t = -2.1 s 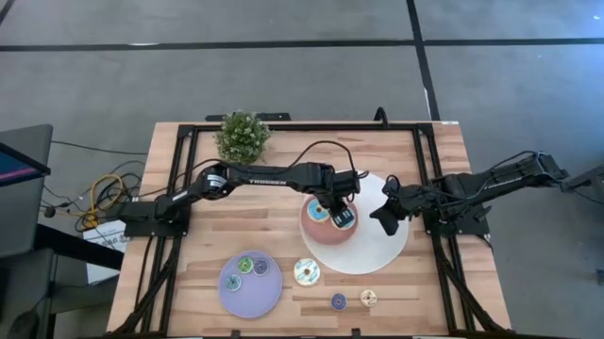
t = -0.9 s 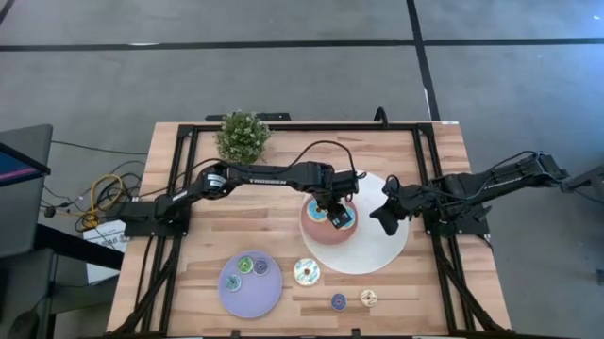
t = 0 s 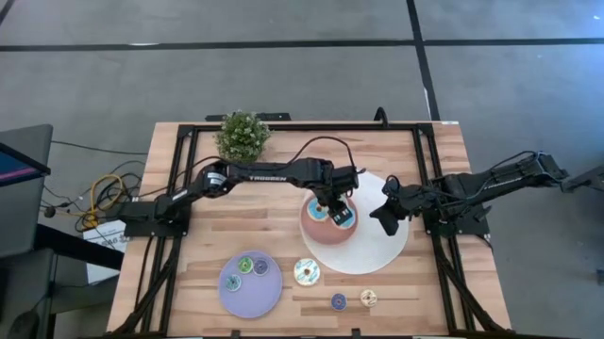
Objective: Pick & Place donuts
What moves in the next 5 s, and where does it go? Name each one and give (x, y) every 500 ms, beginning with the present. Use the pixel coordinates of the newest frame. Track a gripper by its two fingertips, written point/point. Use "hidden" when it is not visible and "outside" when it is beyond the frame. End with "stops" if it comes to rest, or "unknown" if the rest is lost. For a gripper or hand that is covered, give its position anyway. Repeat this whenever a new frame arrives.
robot's left gripper: (333, 204)/(339, 212) (328, 196)/(332, 205) (317, 187)/(317, 188) (305, 203)/(305, 203) (273, 209)/(273, 209) (241, 208)/(241, 208) (229, 211)/(229, 211) (228, 215)/(228, 215) stops
robot's right gripper: (371, 215)/(371, 215) (370, 214)/(370, 214) (370, 214)/(370, 214) (371, 217)/(371, 217) (367, 212)/(367, 212) (339, 221)/(339, 221) (349, 263)/(350, 263) (362, 298)/(373, 296) (363, 296)/(381, 292) (359, 298)/(377, 293) (359, 298)/(378, 296)

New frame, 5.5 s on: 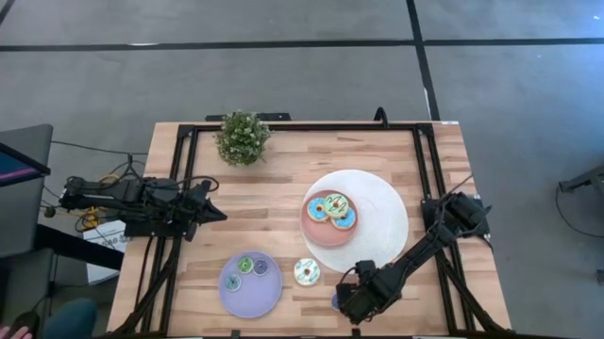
robot's right gripper: (357, 296)/(370, 295) (318, 292)/(326, 289) (247, 275)/(254, 272) (261, 286)/(269, 284) (261, 277)/(273, 275) (259, 282)/(272, 279) (258, 281)/(270, 277) (257, 281)/(273, 277) (255, 284)/(271, 277) (288, 288)/(304, 277) (300, 277)/(317, 267)

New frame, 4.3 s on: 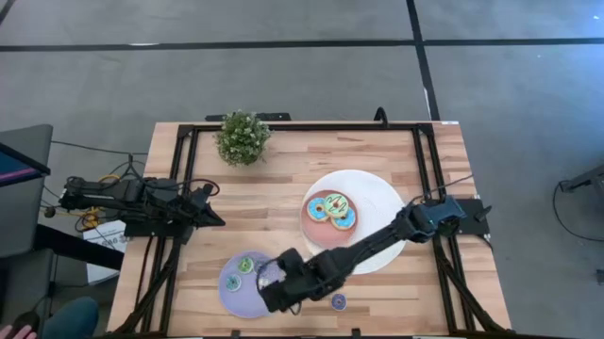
robot's left gripper: (225, 224)/(225, 224) (227, 219)/(227, 219) (232, 207)/(232, 207) (236, 202)/(236, 202) (235, 209)/(235, 209) stops
robot's right gripper: (274, 291)/(290, 282) (304, 282)/(320, 273) (301, 278)/(317, 267) (308, 287)/(324, 276) (310, 282)/(327, 274) (305, 271)/(322, 264) (307, 275)/(322, 267) (307, 270)/(316, 265) (315, 256)/(321, 253) (320, 226)/(325, 223) (325, 226)/(330, 223)

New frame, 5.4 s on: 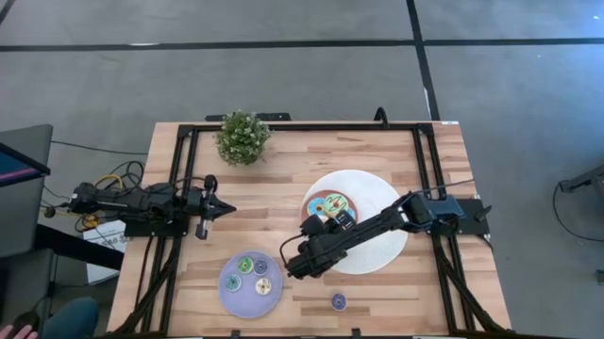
robot's right gripper: (325, 225)/(329, 221) (324, 224)/(329, 221) (327, 227)/(336, 219) (325, 226)/(337, 216) (321, 226)/(333, 215) (322, 221)/(334, 210) (323, 224)/(329, 219) (324, 219)/(325, 219) (332, 216)/(332, 216) (332, 225)/(332, 225) (332, 280)/(332, 280)

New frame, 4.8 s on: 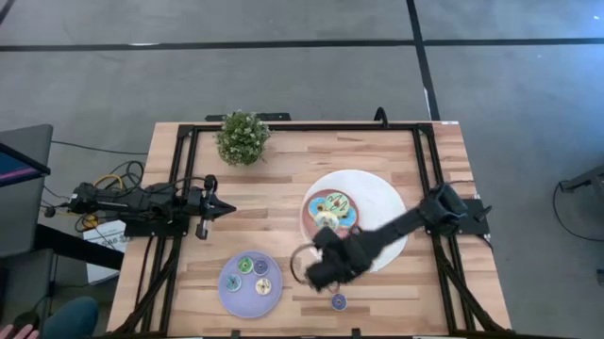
robot's right gripper: (332, 251)/(332, 251) (343, 302)/(345, 302) (334, 302)/(352, 297) (330, 303)/(349, 298) (331, 304)/(348, 300) (334, 303)/(344, 301) (263, 313)/(268, 306) (254, 285)/(258, 278) (265, 276)/(269, 268) (264, 289)/(269, 277) (254, 291)/(261, 276)

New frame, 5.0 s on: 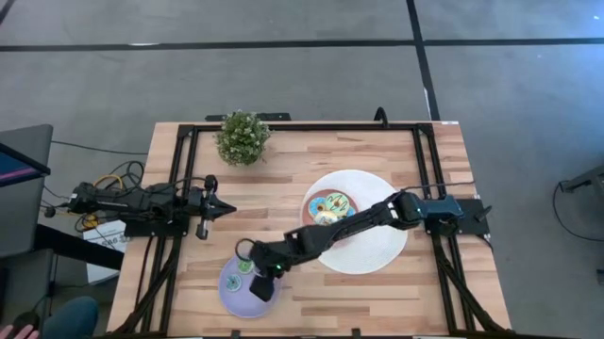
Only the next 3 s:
robot's right gripper: (254, 291)/(261, 276) (252, 280)/(256, 269) (300, 256)/(300, 256) (337, 221)/(337, 221) (358, 208)/(358, 208) (373, 208)/(373, 208) (380, 208)/(380, 208)

